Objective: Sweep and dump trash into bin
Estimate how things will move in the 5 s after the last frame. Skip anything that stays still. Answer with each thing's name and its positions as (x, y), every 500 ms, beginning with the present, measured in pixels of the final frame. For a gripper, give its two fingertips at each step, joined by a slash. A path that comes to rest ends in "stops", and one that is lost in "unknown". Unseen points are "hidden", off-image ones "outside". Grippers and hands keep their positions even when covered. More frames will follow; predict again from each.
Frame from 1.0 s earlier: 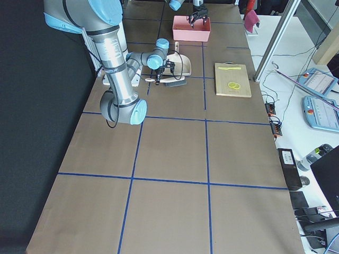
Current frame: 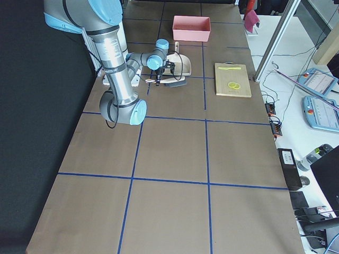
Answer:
beige hand brush: (168, 81) (168, 81) (168, 81) (168, 81) (171, 80) (175, 85) (180, 96) (181, 112) (173, 138) (168, 148) (165, 155)
robot's left gripper: (197, 2)/(193, 5) outside/(191, 1) outside outside outside stops
robot's right gripper: (157, 84)/(157, 86) (157, 84)/(157, 86) (157, 84)/(157, 86) (157, 84)/(157, 86) (158, 83)/(158, 86) (164, 82)/(164, 84) (170, 90)/(170, 93) (169, 115)/(169, 118) (158, 140)/(158, 143) (150, 153)/(149, 157) (151, 155)/(151, 159)

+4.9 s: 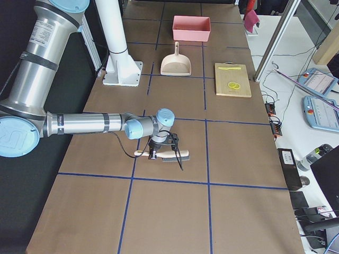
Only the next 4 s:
robot's right gripper: (150, 155)/(150, 159) (153, 155)/(153, 161) (156, 150)/(155, 159) (168, 143)/(168, 158) (172, 151)/(174, 169) (163, 167)/(162, 186) (166, 167)/(165, 185) stops

